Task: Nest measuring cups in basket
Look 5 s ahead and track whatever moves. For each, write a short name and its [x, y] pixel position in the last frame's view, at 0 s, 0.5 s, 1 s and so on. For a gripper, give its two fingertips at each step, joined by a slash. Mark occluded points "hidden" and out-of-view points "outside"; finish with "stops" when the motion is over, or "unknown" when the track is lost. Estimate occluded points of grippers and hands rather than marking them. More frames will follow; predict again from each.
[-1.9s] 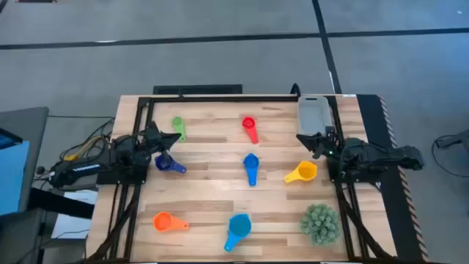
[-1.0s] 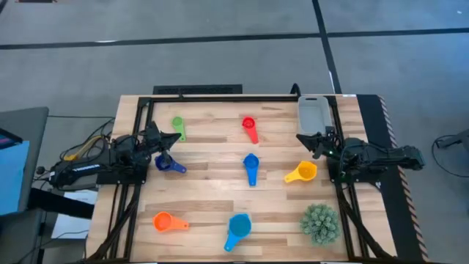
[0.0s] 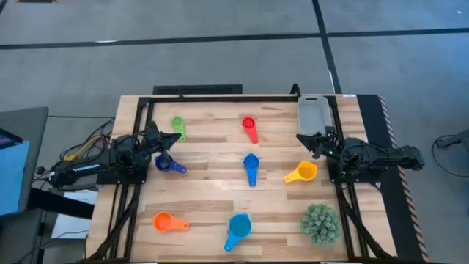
robot's left gripper: [181, 135]/[181, 135] [180, 132]/[180, 132] [181, 135]/[181, 135] [182, 128]/[182, 128] [182, 129]/[182, 129] [168, 140]/[174, 140] [179, 146]/[187, 148] [214, 167]/[217, 173] [215, 177]/[219, 183] [223, 179]/[230, 183] [257, 163]/[263, 168]
robot's right gripper: [296, 135]/[297, 135] [297, 134]/[297, 133] [300, 126]/[300, 126] [295, 121]/[296, 120] [278, 119]/[282, 117] [264, 122]/[270, 119] [259, 135]/[264, 133] [274, 155]/[279, 155] [294, 175]/[299, 174] [308, 186]/[315, 183] [310, 193]/[316, 189]

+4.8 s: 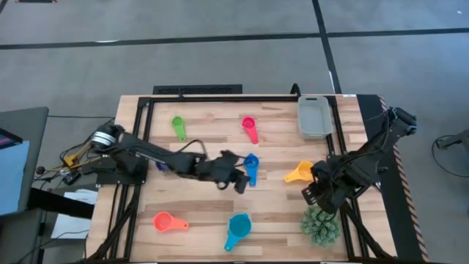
yellow measuring cup: [302, 172] [302, 172] [302, 172] [302, 171] [301, 171] [301, 170] [301, 169] [299, 168] [295, 169] [284, 168] [273, 165]
robot's left gripper: [246, 171]/[252, 176] [264, 157]/[270, 162] [263, 158]/[269, 162] [257, 156]/[262, 162] [235, 147]/[240, 152] [230, 150]/[235, 156] [230, 150]/[235, 156] [230, 144]/[234, 149] [229, 141]/[234, 146] [231, 139]/[235, 144] [249, 150]/[250, 158]
robot's right gripper: [309, 189]/[316, 185] [315, 193]/[321, 190] [317, 183]/[322, 182] [310, 183]/[318, 182] [306, 183]/[316, 183] [304, 177]/[313, 178] [306, 178]/[314, 179] [308, 166]/[315, 169] [305, 170]/[310, 172] [297, 168]/[298, 168] [274, 159]/[274, 159]

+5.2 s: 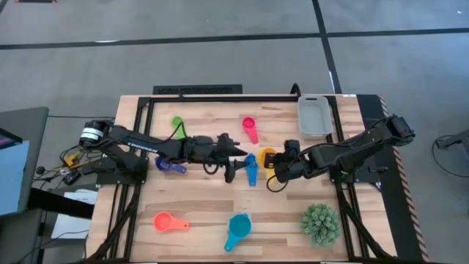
yellow measuring cup: [268, 163] [258, 163] [252, 162] [249, 161] [248, 160] [247, 166] [246, 189] [244, 223] [242, 230] [240, 231] [238, 232]
robot's left gripper: [248, 154]/[250, 162] [245, 161]/[249, 169] [250, 167]/[254, 175] [251, 165]/[253, 169] [253, 166]/[253, 166] [253, 175]/[253, 175] [247, 203]/[247, 203] [243, 238]/[243, 238] [241, 243]/[241, 243] [240, 241]/[240, 241] [236, 244]/[239, 246]
robot's right gripper: [270, 156]/[271, 156] [261, 153]/[262, 154] [256, 158]/[256, 159] [253, 157]/[253, 157] [252, 156]/[252, 157] [253, 159]/[256, 159] [260, 176]/[266, 173] [265, 184]/[270, 180] [268, 191]/[273, 187] [269, 192]/[274, 187] [271, 190]/[277, 185]

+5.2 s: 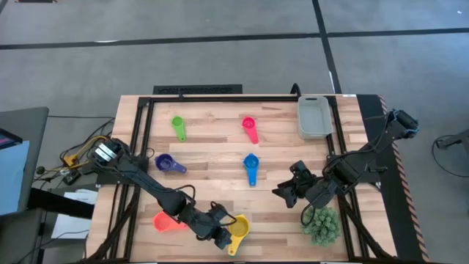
purple measuring cup: [169, 164] [169, 164] [169, 164] [169, 164] [169, 164] [170, 164] [171, 164] [172, 166] [173, 166] [173, 166] [182, 165]
robot's left gripper: [229, 240]/[231, 243] [214, 213]/[217, 216] [182, 156]/[186, 159] [167, 141]/[172, 141] [160, 153]/[165, 152] [158, 153]/[163, 153] [159, 155]/[163, 157] [177, 155]/[178, 158] [179, 162]/[178, 164] stops
robot's right gripper: [272, 190]/[277, 185] [269, 186]/[275, 180] [261, 164]/[267, 161] [257, 143]/[264, 139] [254, 143]/[259, 140] [253, 144]/[258, 140] [253, 145]/[258, 141] [253, 153]/[258, 149] [254, 162]/[258, 157] [254, 169]/[259, 164] [254, 170]/[260, 165]

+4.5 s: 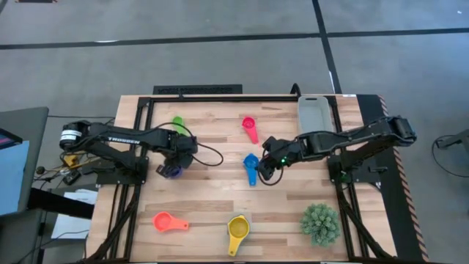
yellow measuring cup: [238, 232] [238, 232] [238, 232] [238, 232] [238, 232] [238, 232] [238, 232] [237, 233] [238, 233] [241, 233] [250, 234]
purple measuring cup: [173, 166] [182, 165] [192, 165] [209, 183] [230, 213] [236, 227] [236, 231] [235, 232] [236, 232] [239, 233] [248, 235]
robot's left gripper: [181, 159]/[179, 162] [180, 161]/[179, 163] [185, 155]/[185, 155] [209, 178]/[209, 178] [228, 211]/[228, 211] [229, 226]/[229, 226] [230, 229]/[230, 229] [226, 231]/[233, 230] [214, 229]/[218, 230] [221, 235]/[224, 235] [232, 235]/[235, 236]
robot's right gripper: [254, 169]/[259, 164] [254, 170]/[260, 165] [261, 165]/[266, 162] [282, 151]/[287, 149] [287, 156]/[291, 153] [290, 162]/[294, 159] [290, 165]/[295, 161] [290, 165]/[295, 161] [290, 165]/[295, 160] [291, 165]/[295, 160] [293, 169]/[297, 163]

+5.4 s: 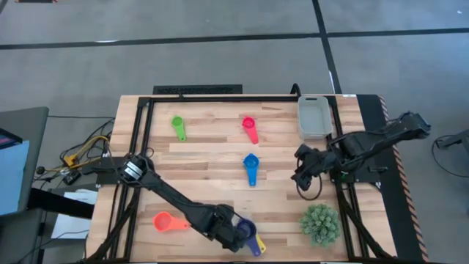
robot's left gripper: [228, 233]/[231, 234] [227, 219]/[230, 221] [216, 227]/[219, 229] [227, 249]/[229, 252] [239, 242]/[241, 244] [244, 234]/[246, 237] [241, 242]/[243, 245] [243, 241]/[244, 244] [235, 239]/[236, 242] [221, 197]/[223, 200] [211, 147]/[214, 149]
robot's right gripper: [291, 179]/[295, 173] [290, 189]/[293, 184] [276, 207]/[278, 202] [271, 227]/[273, 221] [264, 232]/[266, 227] [262, 232]/[264, 227] [266, 236]/[268, 231] [259, 243]/[261, 238] [261, 236]/[263, 231] [266, 204]/[267, 198] [275, 169]/[276, 163]

